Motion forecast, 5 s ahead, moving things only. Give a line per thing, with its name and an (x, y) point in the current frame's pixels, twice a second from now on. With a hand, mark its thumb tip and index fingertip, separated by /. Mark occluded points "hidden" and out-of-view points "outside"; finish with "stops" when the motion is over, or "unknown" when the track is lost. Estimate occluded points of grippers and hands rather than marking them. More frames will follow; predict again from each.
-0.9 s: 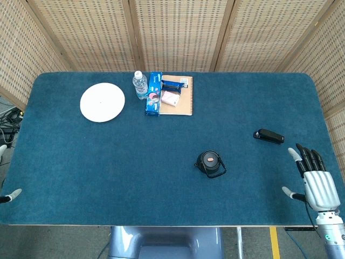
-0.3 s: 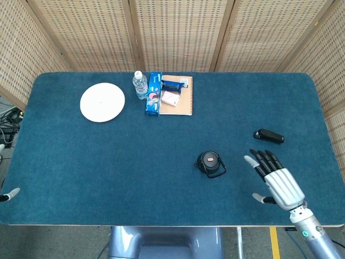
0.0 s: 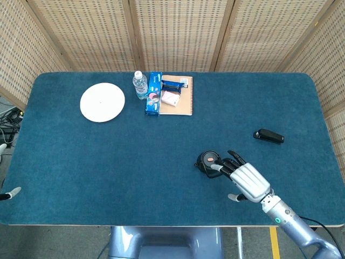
right hand: (229, 195)/(211, 166) (219, 192)/(204, 168) (223, 191)/(209, 173) (224, 193)/(210, 175) (224, 194)/(210, 177) (223, 195)/(209, 179) (221, 193)/(209, 178) (219, 191)/(208, 176) (216, 189)/(208, 173) (204, 186)/(208, 173) (192, 179)/(209, 172)

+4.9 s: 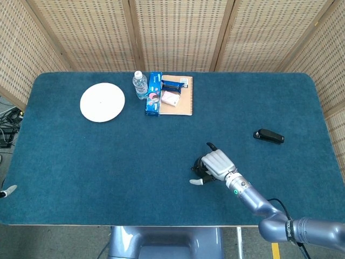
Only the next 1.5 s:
right hand: (190, 181)/(210, 173) (199, 171)/(208, 169) (199, 168)/(208, 168) (198, 166)/(208, 167)

